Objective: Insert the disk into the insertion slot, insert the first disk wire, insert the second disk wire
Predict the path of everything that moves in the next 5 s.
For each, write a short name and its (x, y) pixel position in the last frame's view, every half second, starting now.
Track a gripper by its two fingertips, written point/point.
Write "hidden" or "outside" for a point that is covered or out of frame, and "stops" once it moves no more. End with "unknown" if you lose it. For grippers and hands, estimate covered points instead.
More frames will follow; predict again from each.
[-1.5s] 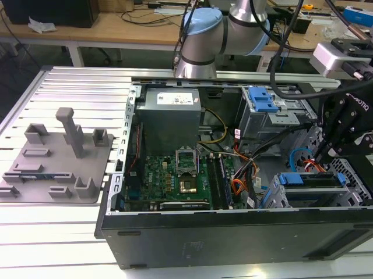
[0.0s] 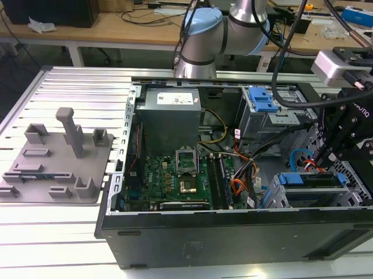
gripper: (322, 161)/(324, 164) (322, 163)/(324, 166) (320, 165)/(322, 168) (319, 167)/(321, 170) (318, 168)/(320, 171) (318, 168)/(320, 171) (318, 168)/(320, 171) (318, 169)/(320, 172) stops

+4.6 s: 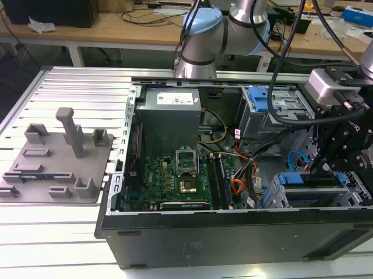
gripper: (317, 170)/(319, 173) (316, 171)/(318, 174) (315, 172)/(317, 175) (315, 173)/(316, 176) (314, 165)/(321, 178) (322, 153)/(331, 166) (332, 145)/(337, 152) stops

